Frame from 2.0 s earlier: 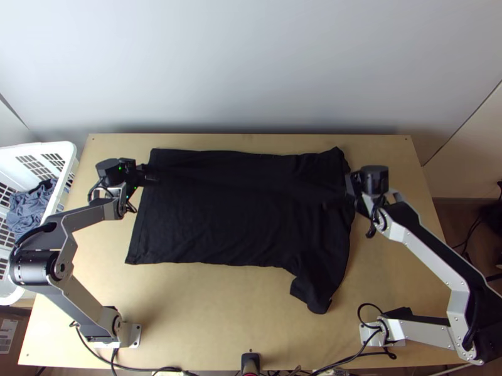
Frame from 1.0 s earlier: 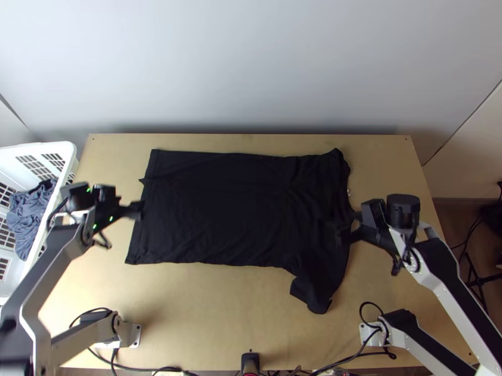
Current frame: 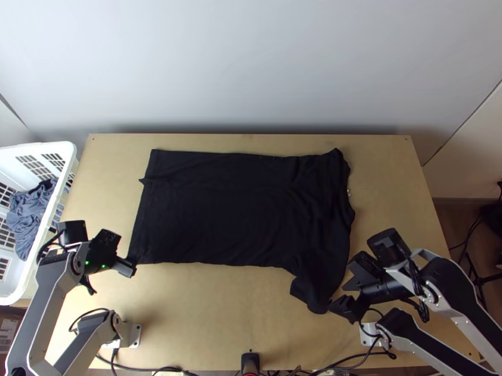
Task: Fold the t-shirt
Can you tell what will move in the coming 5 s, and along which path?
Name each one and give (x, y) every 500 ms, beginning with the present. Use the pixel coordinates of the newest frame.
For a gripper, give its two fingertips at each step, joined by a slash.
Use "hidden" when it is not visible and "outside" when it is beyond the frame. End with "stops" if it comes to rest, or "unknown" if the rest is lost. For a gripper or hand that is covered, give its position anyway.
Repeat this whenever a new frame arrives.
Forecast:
robot's left gripper: (117, 250)/(139, 262) (117, 256)/(139, 269) (120, 258)/(141, 271) (124, 254)/(144, 264) (137, 259)/(137, 259) (136, 254)/(136, 254) (136, 252)/(136, 252) (136, 251)/(136, 251) (136, 251)/(136, 251) (133, 248)/(133, 248) (129, 238)/(129, 238)
robot's right gripper: (325, 311)/(342, 290) (319, 309)/(335, 287) (312, 294)/(328, 272) (312, 292)/(327, 271) (312, 292)/(327, 271) (332, 296)/(342, 273) (333, 312)/(339, 286) (321, 312)/(325, 286) (323, 321)/(326, 295) (315, 299)/(315, 296) (309, 272)/(310, 272)

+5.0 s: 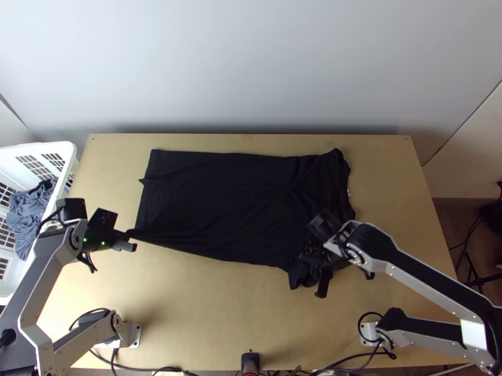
black t-shirt: (252, 208) (252, 201) (251, 192) (251, 183) stops
robot's left gripper: (129, 238)/(129, 238) (125, 216)/(125, 216) (120, 186)/(120, 186) (127, 176)/(127, 176) (140, 169)/(140, 169) (144, 168)/(153, 166) (129, 168)/(151, 164) (130, 180)/(150, 173) (141, 183)/(158, 174) (153, 181)/(163, 174) (156, 171)/(156, 171)
robot's right gripper: (309, 272)/(310, 272) (317, 230)/(317, 230) (323, 187)/(323, 187) (333, 165)/(333, 165) (332, 151)/(332, 151) (330, 152)/(330, 152) (327, 155)/(345, 137) (330, 153)/(355, 129) (332, 154)/(359, 128) (334, 159)/(362, 133) (331, 170)/(358, 144)

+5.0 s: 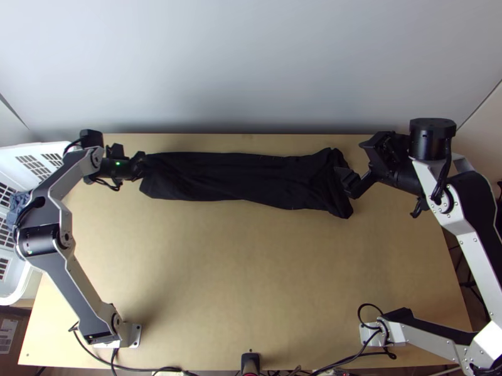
black t-shirt: (253, 179) (252, 179) (253, 179) (257, 179) (271, 179) (279, 179) (287, 179) (294, 179) (302, 179) stops
robot's left gripper: (156, 171)/(156, 171) (152, 166)/(152, 165) (157, 177)/(157, 177) (171, 162)/(171, 161) (202, 162)/(203, 162) (236, 164)/(236, 164) (268, 166)/(268, 166) (301, 168)/(301, 168) (323, 158)/(323, 158) (339, 162)/(341, 162) (319, 156)/(338, 154)
robot's right gripper: (331, 170)/(358, 144) (329, 179)/(355, 154) (327, 187)/(353, 162) (324, 191)/(349, 167) (324, 197)/(349, 174) (325, 203)/(351, 183) (325, 208)/(351, 191) (324, 214)/(350, 199) (325, 218)/(350, 204) (326, 221)/(352, 208) (323, 222)/(348, 209)

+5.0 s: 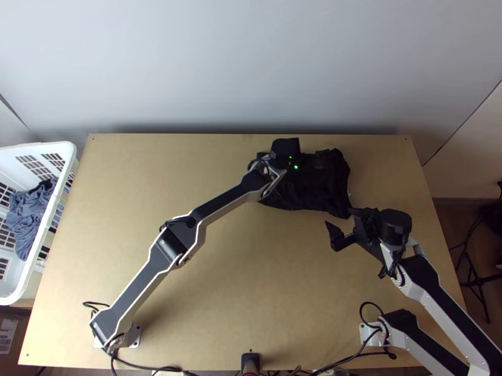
black t-shirt: (304, 181) (304, 181) (304, 181) (304, 181) (304, 181) (304, 181) (304, 181) (304, 181) (304, 181) (285, 188) (273, 198)
robot's left gripper: (319, 156)/(338, 154) (306, 144)/(326, 141) (296, 170)/(305, 171) (309, 174)/(309, 174) (329, 175)/(329, 175) (331, 162)/(331, 162) (305, 168)/(305, 168) (322, 181)/(322, 181) (315, 187)/(315, 187) (284, 194)/(284, 194) (269, 209)/(269, 209)
robot's right gripper: (323, 222)/(348, 209) (320, 220)/(345, 206) (322, 216)/(347, 202) (325, 216)/(350, 202) (330, 217)/(356, 204) (330, 219)/(356, 206) (328, 215)/(353, 202) (328, 214)/(354, 201) (326, 210)/(352, 197) (322, 204)/(348, 191) (320, 209)/(346, 195)

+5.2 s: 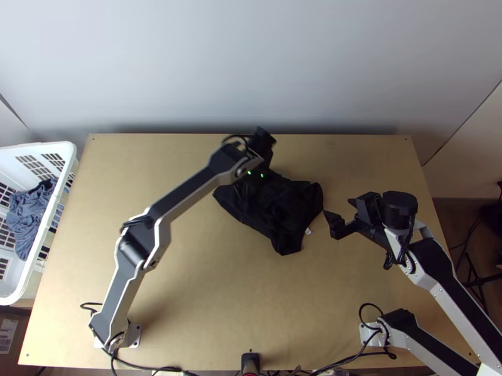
black t-shirt: (270, 203) (270, 203) (270, 203) (270, 203) (271, 198) (272, 194) (326, 176) (376, 167) (388, 167) (391, 170) (394, 172)
robot's left gripper: (269, 187)/(278, 190) (231, 149)/(255, 150) (190, 145)/(215, 145) (163, 139)/(189, 138) (143, 144)/(169, 143) (129, 150)/(155, 148) (120, 162)/(146, 159) (119, 166)/(144, 164) (119, 166)/(145, 164) (121, 169)/(146, 167) (118, 173)/(143, 172)
robot's right gripper: (321, 212)/(348, 200) (313, 238)/(335, 229) (297, 225)/(318, 224) (287, 211)/(306, 214) (266, 202)/(285, 204) (281, 201)/(285, 200) (338, 176)/(343, 176) (391, 166)/(395, 167) (417, 183)/(421, 185) (408, 189)/(412, 192) (399, 179)/(403, 181)

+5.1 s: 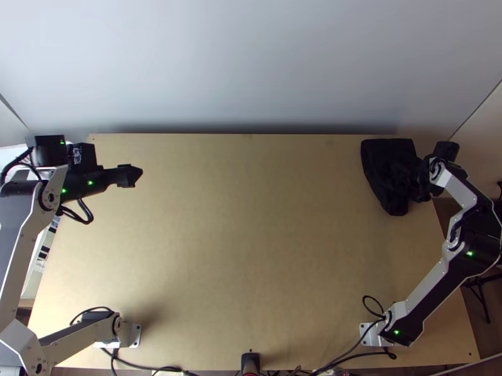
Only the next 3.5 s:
robot's left gripper: (118, 174)/(143, 172) (122, 175)/(146, 173) (121, 172)/(145, 170) (118, 179)/(142, 178) (116, 197)/(140, 196) (123, 214)/(146, 215) (120, 218)/(143, 219) (116, 226)/(141, 230)
robot's right gripper: (399, 179)/(403, 181) (392, 184)/(415, 195) (396, 182)/(421, 193) (381, 192)/(409, 199) (359, 193)/(389, 191) (356, 206)/(387, 200) (353, 215)/(381, 207) (350, 230)/(380, 221)

